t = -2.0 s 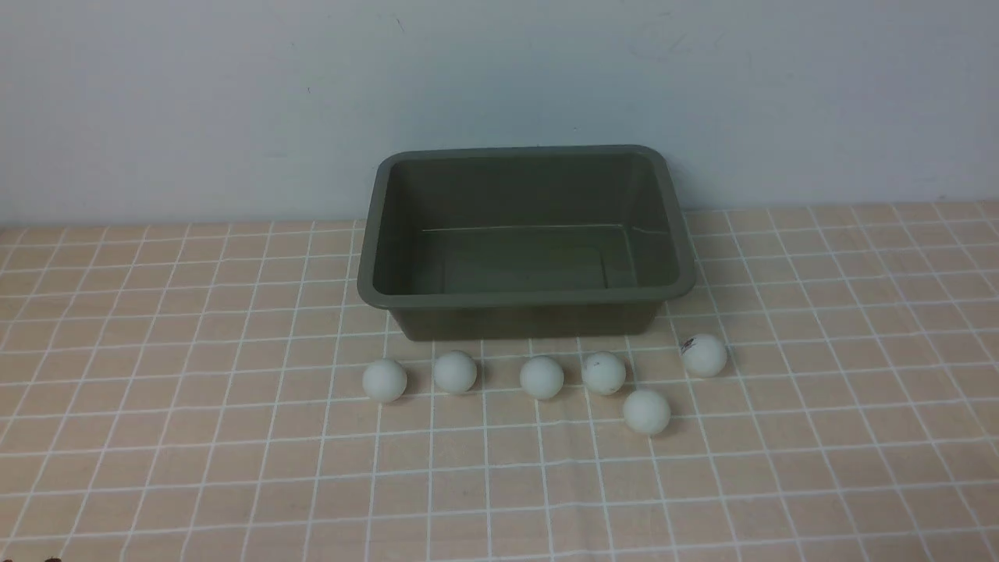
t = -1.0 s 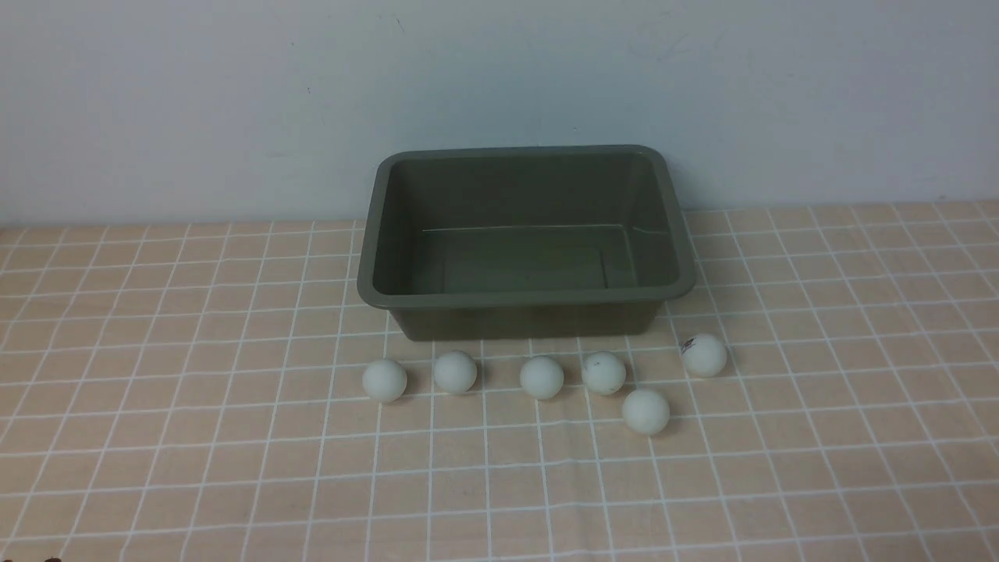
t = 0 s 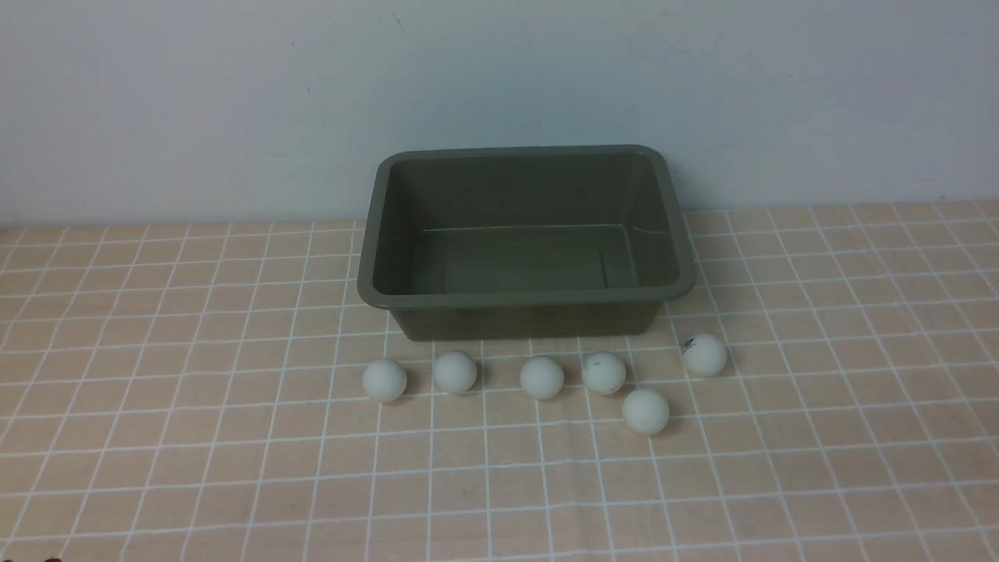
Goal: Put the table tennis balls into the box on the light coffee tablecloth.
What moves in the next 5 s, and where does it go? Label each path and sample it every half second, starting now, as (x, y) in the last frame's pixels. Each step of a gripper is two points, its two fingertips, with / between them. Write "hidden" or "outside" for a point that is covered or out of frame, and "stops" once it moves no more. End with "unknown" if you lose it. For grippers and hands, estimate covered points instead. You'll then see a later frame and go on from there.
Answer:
robot's left gripper: outside outside (10, 522)/(34, 515) (1, 487)/(22, 480) (106, 465)/(136, 481) (222, 365)/(258, 384) (280, 304)/(310, 314) (336, 365)/(362, 383) (370, 362)/(396, 379) (381, 373)/(403, 392) (364, 342)/(392, 359)

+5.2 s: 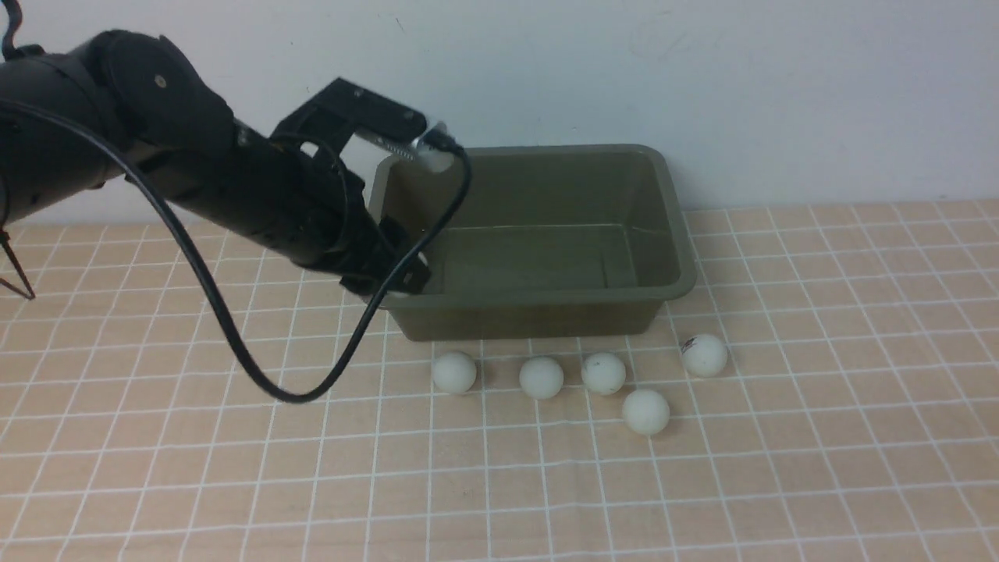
white table tennis ball: hidden hidden (499, 272) (535, 271) (563, 274) (569, 274) (561, 269) (545, 265) (538, 263) (539, 262) (532, 266)
robot's left gripper: (391, 263)/(418, 281) (446, 206)/(473, 224) (389, 131)/(416, 137) (396, 378)/(406, 381) (427, 369)/(449, 378) (410, 428)/(427, 436) (385, 459)/(390, 462) (465, 357)/(483, 362) (451, 361)/(490, 368) (432, 362)/(469, 368) (428, 354)/(466, 360)

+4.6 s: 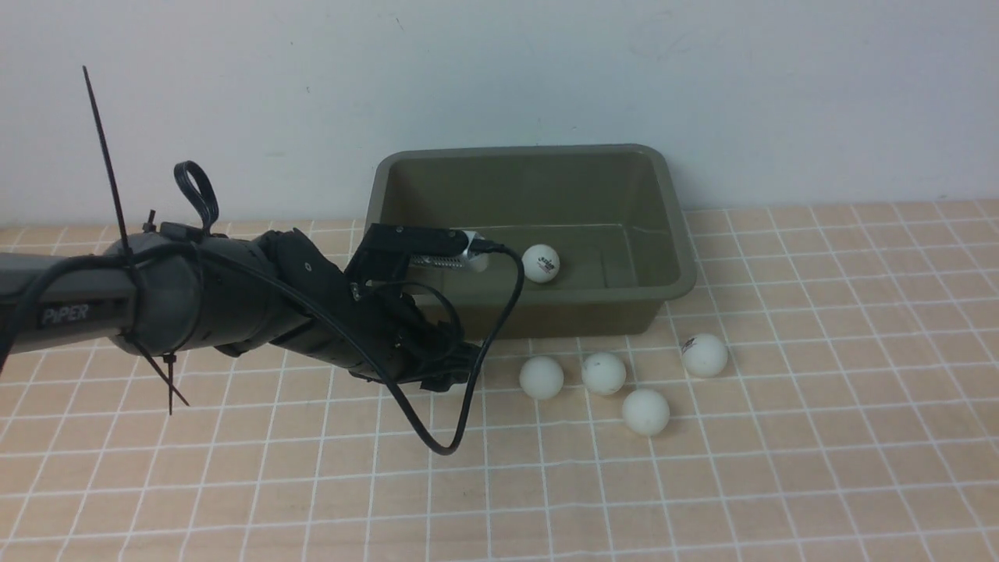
white table tennis ball: (540, 262) (530, 267) (520, 272) stops
white table tennis ball: hidden hidden (457, 372) hidden (487, 333) (471, 229) (483, 283) (482, 305) (472, 307) stops
robot's left gripper: (430, 364)/(468, 370) (431, 354)/(469, 361) (446, 348)/(483, 361) (449, 374)/(480, 384) (475, 373)/(505, 388) (456, 207)/(484, 219) (451, 208)/(484, 225) (404, 233)/(426, 239) (328, 360)/(347, 365) (256, 413)/(275, 424) (144, 307)/(169, 318)
robot's right gripper: outside outside outside outside outside outside outside outside outside outside (995, 446)/outside

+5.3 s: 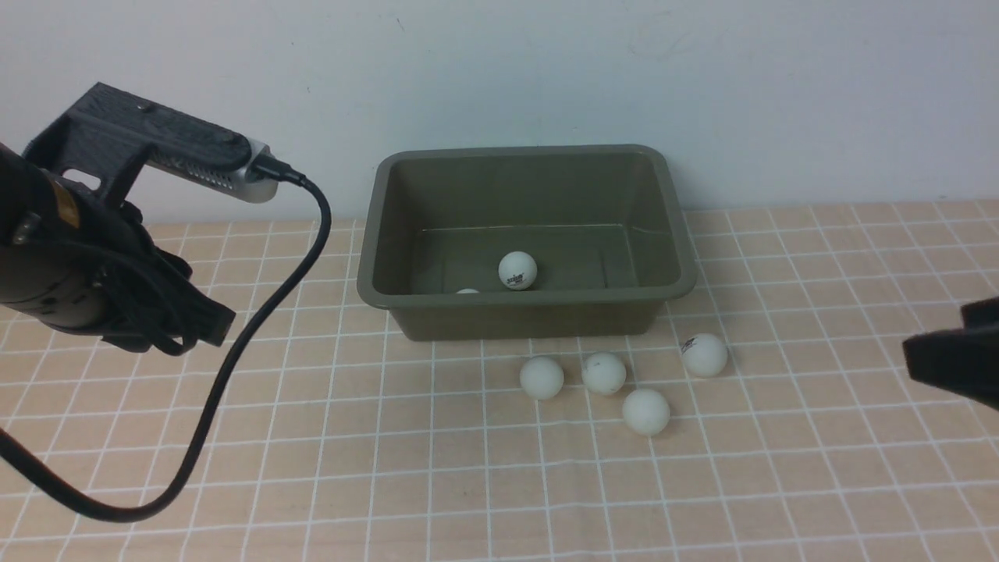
white table tennis ball: (704, 354) (704, 354) (704, 354) (704, 354) (727, 338) (696, 284) (631, 240) (626, 284) (621, 262) (619, 247) (616, 249)
robot's right gripper: (922, 356)/(967, 331) (778, 312)/(812, 292) (719, 321)/(754, 304) (690, 349)/(723, 335) (685, 357)/(712, 346) (739, 204)/(769, 193) (615, 218)/(640, 207) (710, 99)/(753, 79) (774, 153)/(807, 149) (677, 387)/(706, 369) (645, 389)/(685, 366)

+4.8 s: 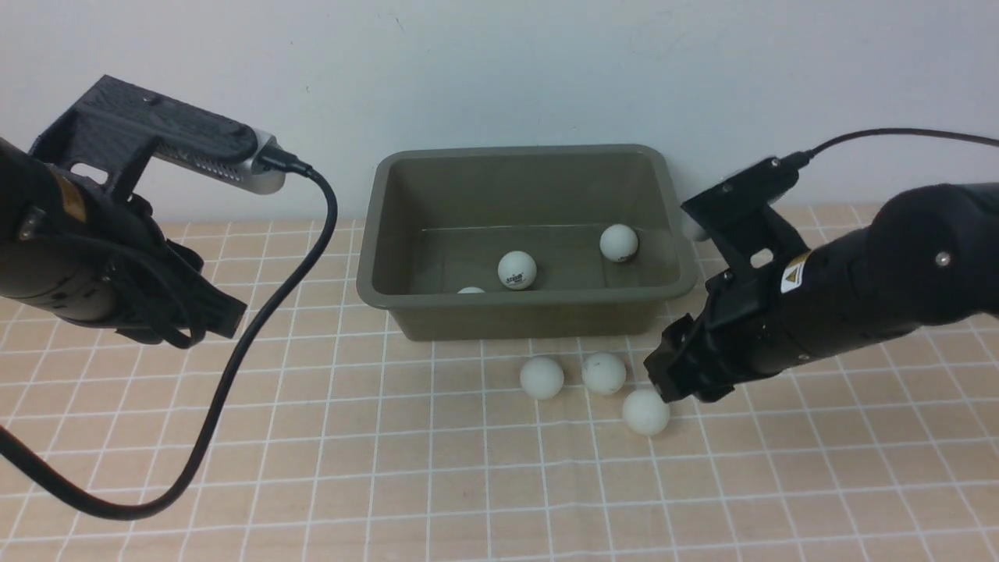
white table tennis ball: (618, 242) (613, 260) stops
white table tennis ball: (646, 412) hidden hidden hidden hidden (610, 223) (580, 246) (555, 251) (536, 230) (542, 225) (558, 224)
robot's right gripper: (658, 371)/(689, 352) (637, 421)/(677, 398) (627, 417)/(667, 396) (655, 400)/(687, 378) (716, 282)/(753, 263) (589, 235)/(619, 221) (578, 215)/(620, 196) (704, 71)/(754, 47) (731, 320)/(777, 303) (676, 376)/(715, 357) (616, 365)/(662, 351)

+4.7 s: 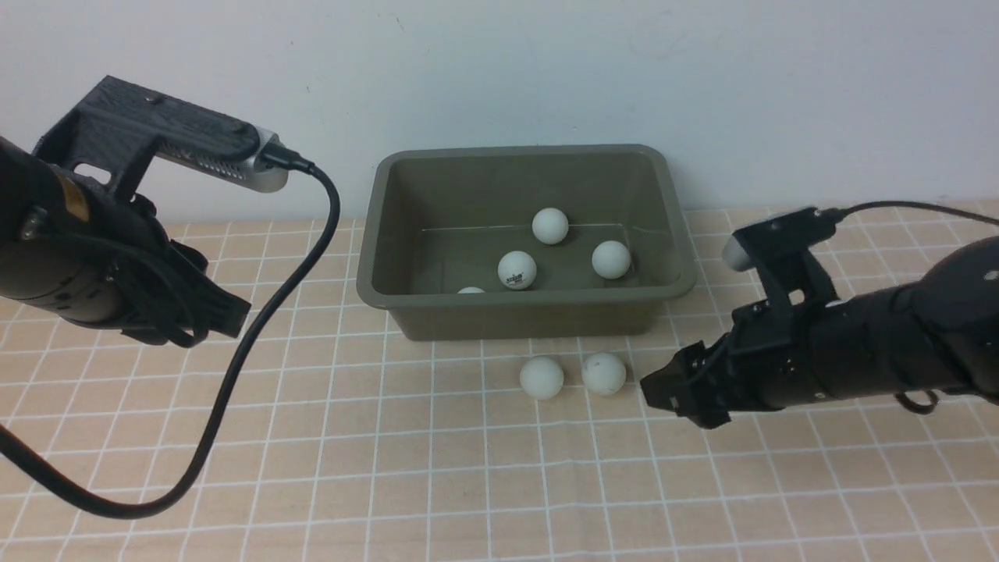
white table tennis ball: (549, 225) (564, 223) (579, 222) (562, 228) stops
white table tennis ball: (604, 373) hidden hidden hidden (589, 333) (576, 258) (571, 239) (545, 293) (531, 290) stops
robot's left gripper: (172, 300)/(197, 309) (178, 303)/(203, 312) (178, 304)/(203, 313) (177, 304)/(202, 313) (176, 308)/(201, 317) (178, 304)/(203, 313) (177, 305)/(202, 314) (175, 310)/(199, 319) (175, 310)/(199, 320) (175, 310)/(199, 320) (170, 321)/(194, 330)
robot's right gripper: (651, 389)/(691, 372) (598, 363)/(643, 349) (588, 385)/(633, 370) (576, 377)/(619, 365) (570, 338)/(602, 328) (558, 255)/(590, 243) (550, 232)/(584, 222) (605, 123)/(645, 108) (589, 241)/(634, 222) (568, 361)/(613, 339) (520, 372)/(566, 351)

